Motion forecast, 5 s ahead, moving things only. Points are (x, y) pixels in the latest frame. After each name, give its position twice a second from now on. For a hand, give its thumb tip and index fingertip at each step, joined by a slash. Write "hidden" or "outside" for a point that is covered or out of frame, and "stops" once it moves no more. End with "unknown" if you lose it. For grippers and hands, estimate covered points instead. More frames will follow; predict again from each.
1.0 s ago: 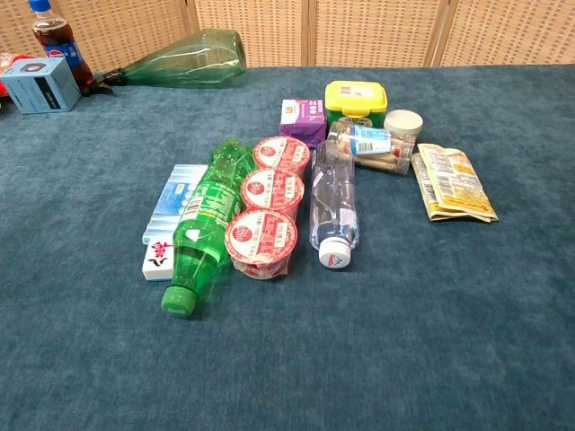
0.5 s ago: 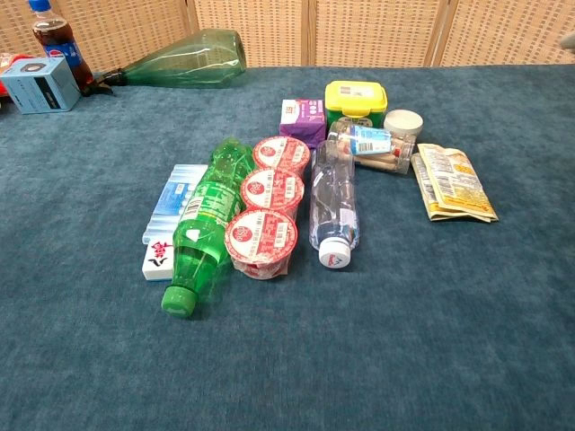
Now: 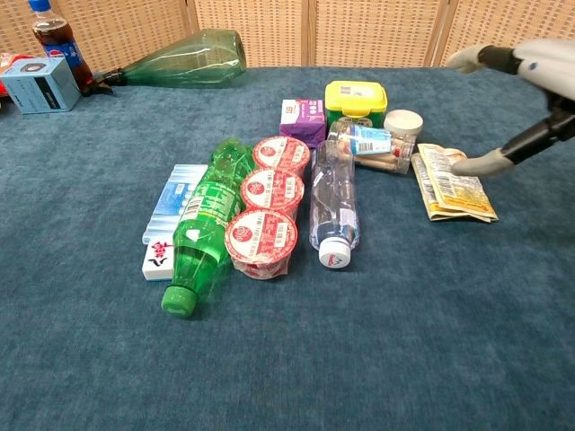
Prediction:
folded yellow pouch: (454, 183) (454, 183) (454, 183) (454, 183) (455, 182) (465, 171) (471, 158) stops
silver robot hand: (452, 169)/(447, 63) (423, 182)/(430, 90) (418, 201)/(426, 116) (416, 244)/(409, 157) (423, 272)/(405, 184) (458, 264)/(441, 183) (493, 223)/(483, 151) (461, 193)/(448, 121) (435, 185)/(424, 120) (451, 178)/(445, 116) (457, 182)/(449, 122)

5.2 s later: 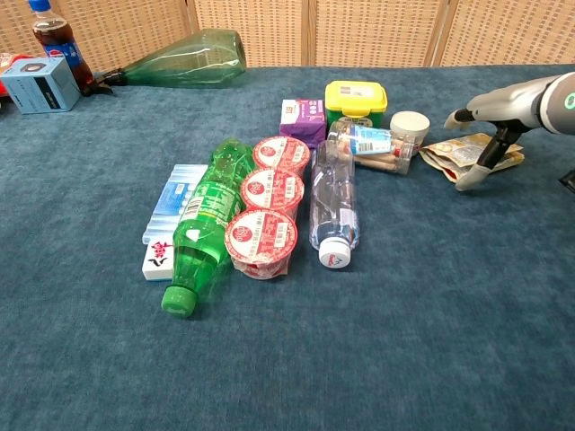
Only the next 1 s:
folded yellow pouch: (471, 157) (489, 170) (503, 110)
silver robot hand: (456, 187)/(446, 127) (482, 190)/(472, 157) (494, 134)/(491, 95)

